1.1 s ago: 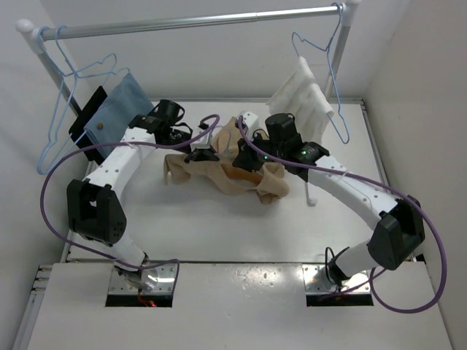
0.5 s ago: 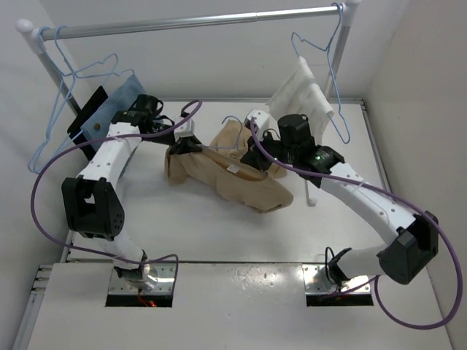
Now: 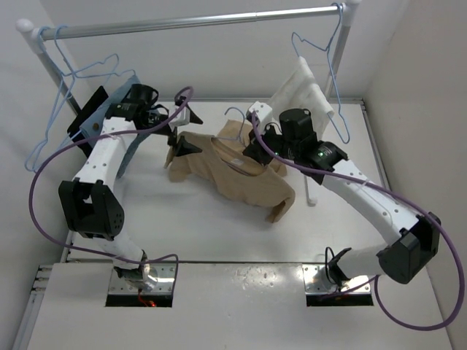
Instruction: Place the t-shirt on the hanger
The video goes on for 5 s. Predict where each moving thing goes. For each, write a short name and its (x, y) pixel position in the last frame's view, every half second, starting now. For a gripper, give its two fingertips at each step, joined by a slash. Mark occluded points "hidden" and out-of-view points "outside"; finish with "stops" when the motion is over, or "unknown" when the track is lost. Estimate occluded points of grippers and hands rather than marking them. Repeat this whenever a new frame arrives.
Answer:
tan t-shirt: (233, 171) (246, 157) (254, 141) (267, 125) (275, 117) (278, 118) stops
light blue wire hanger: (237, 152) (243, 125) (255, 107) (279, 83) (294, 61) (299, 51) (297, 67) stops
robot's left gripper: (201, 123)/(201, 150) (202, 109)/(209, 133) (193, 116)/(208, 138) (182, 149)/(199, 168) (181, 159)/(199, 177) (182, 158)/(199, 176) (181, 159)/(199, 177) (179, 163)/(197, 181) (168, 181)/(187, 198) (158, 179)/(179, 192) (152, 179)/(175, 190)
robot's right gripper: (245, 150)/(245, 150) (244, 119)/(244, 119) (259, 104)/(259, 104) (279, 87)/(279, 87) (301, 61)/(301, 61) (304, 46)/(304, 46) (297, 71)/(314, 67) (289, 60)/(329, 49) (319, 71)/(366, 56) (245, 183)/(260, 162) (264, 224)/(282, 211)

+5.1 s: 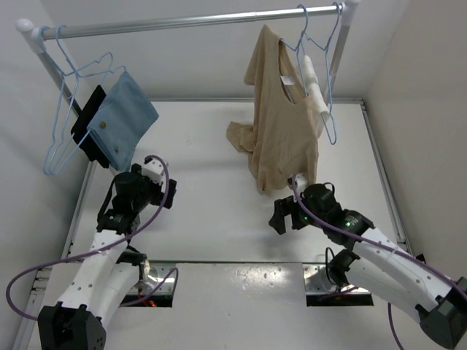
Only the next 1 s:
robot's right gripper: (270, 221)/(291, 212) (297, 206)/(321, 218) (308, 209)/(326, 226)

